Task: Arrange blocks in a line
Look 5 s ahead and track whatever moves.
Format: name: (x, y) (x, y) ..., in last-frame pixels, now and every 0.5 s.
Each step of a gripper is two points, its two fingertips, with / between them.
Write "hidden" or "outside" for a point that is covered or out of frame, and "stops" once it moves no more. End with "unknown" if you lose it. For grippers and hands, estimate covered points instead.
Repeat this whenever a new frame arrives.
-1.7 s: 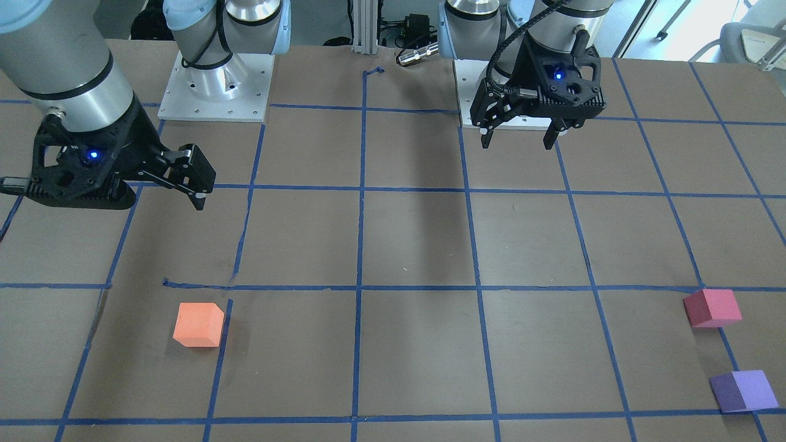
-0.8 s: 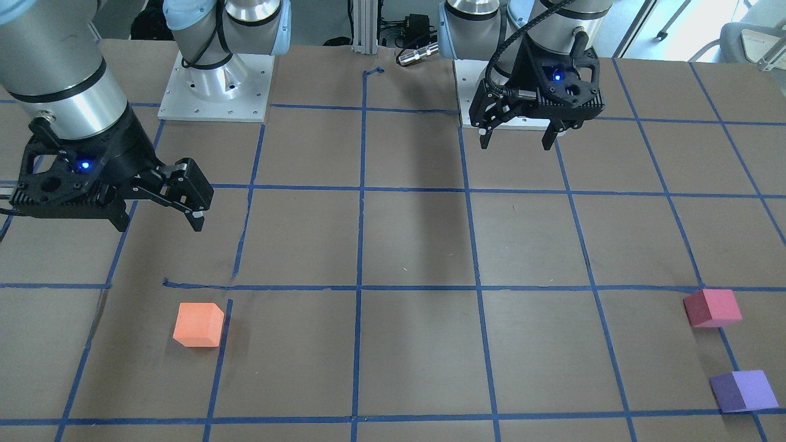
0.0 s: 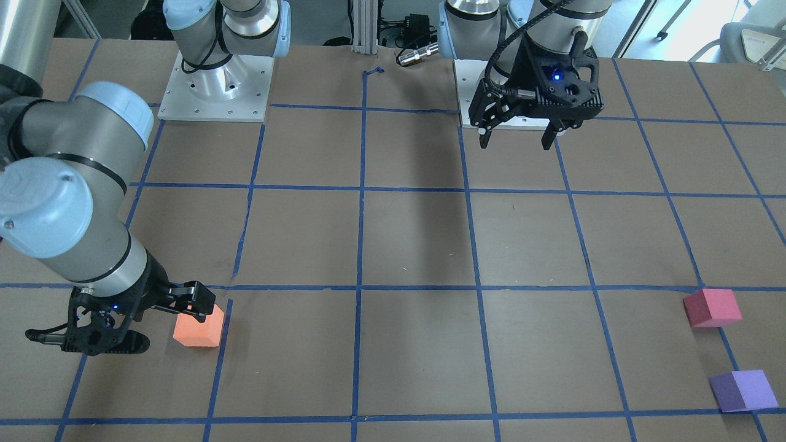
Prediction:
orange block: (199, 324) (199, 324) (200, 324) (212, 325) (299, 319) (367, 314) (370, 312) (374, 311) stops
robot's left gripper: (541, 147)/(485, 146) (541, 148)/(485, 147) (541, 146)/(485, 145) (541, 147)/(485, 146) (541, 149)/(484, 147) (541, 151)/(484, 149) (543, 149)/(486, 148) (547, 155)/(490, 154) (544, 190)/(487, 188) (515, 257)/(463, 257) (435, 282)/(387, 283)
robot's right gripper: (201, 315)/(143, 314) (218, 329)/(169, 326) (219, 328)/(179, 325) (228, 328)/(199, 325) (326, 322)/(297, 316) (389, 311)/(361, 304) (387, 309)/(359, 305) (392, 310)/(359, 305) (370, 317)/(320, 315) (231, 260)/(168, 257) (199, 154)/(132, 149)

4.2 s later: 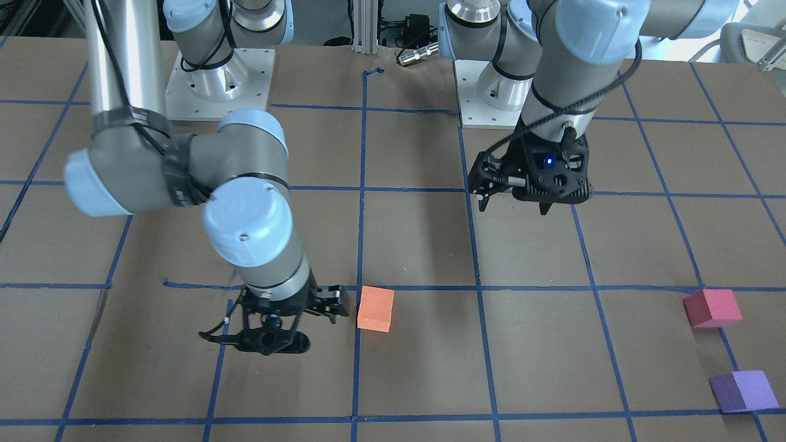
orange block: (376, 308) (376, 308) (376, 308) (377, 308) (380, 310) (383, 311) (438, 331) (515, 356) (625, 349) (700, 344) (721, 343)
robot's left gripper: (538, 211)/(483, 208) (488, 275)/(438, 275) (421, 285)/(373, 286) (408, 299)/(362, 297) (407, 302)/(362, 299) (404, 304)/(367, 301) (407, 310)/(380, 307) (523, 345)/(494, 347) (636, 341)/(607, 343) (731, 335)/(700, 335) (755, 343)/(724, 340)
robot's right gripper: (329, 316)/(275, 314) (210, 203)/(144, 199) (194, 153)/(126, 148) (185, 158)/(115, 152) (174, 170)/(100, 164) (169, 169)/(95, 161) (164, 169)/(90, 160) (174, 169)/(101, 162) (199, 170)/(129, 168) stops

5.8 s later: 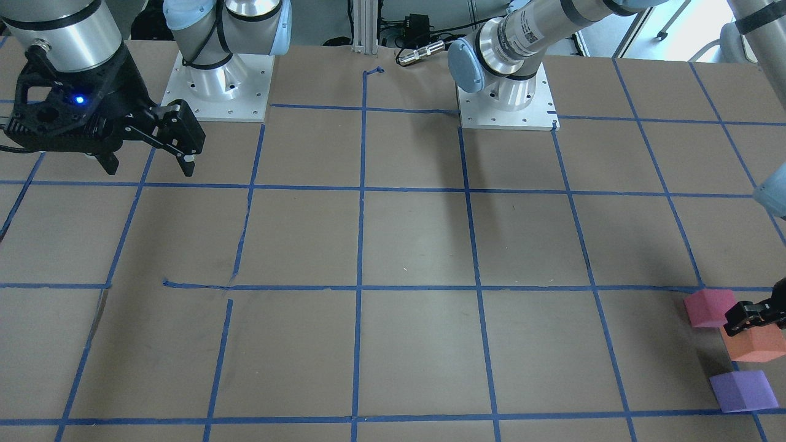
orange block: (754, 340) (750, 345) (745, 347) (737, 348) (731, 349) stops
robot's left gripper: (755, 331)/(728, 332) (752, 337)/(727, 339) (747, 338)/(722, 339) (738, 339)/(714, 340) (727, 339)/(704, 340) (729, 340)/(705, 340) (732, 342)/(707, 342) (758, 340)/(712, 339) (766, 269)/(714, 266) (642, 175)/(588, 180) (534, 177)/(470, 172)

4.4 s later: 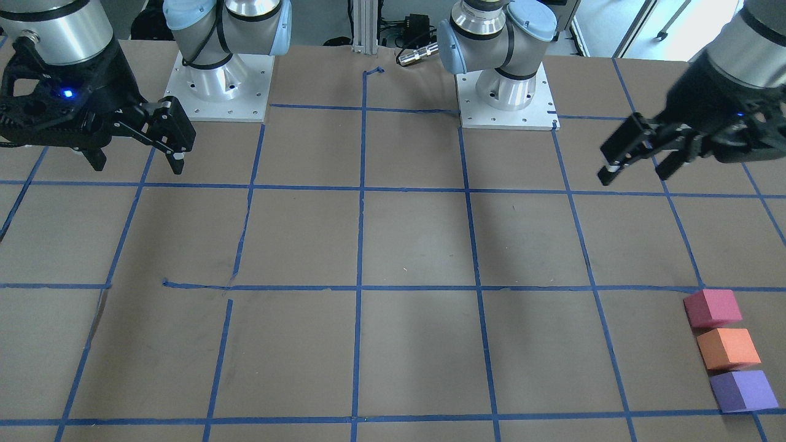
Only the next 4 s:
robot's left gripper: (659, 180)/(607, 185) (536, 177)/(472, 172) (542, 173)/(477, 170) (570, 163)/(506, 158) (581, 160)/(514, 158) (575, 144)/(512, 143) (573, 156)/(511, 153) (573, 169)/(510, 165) (572, 168)/(509, 165)

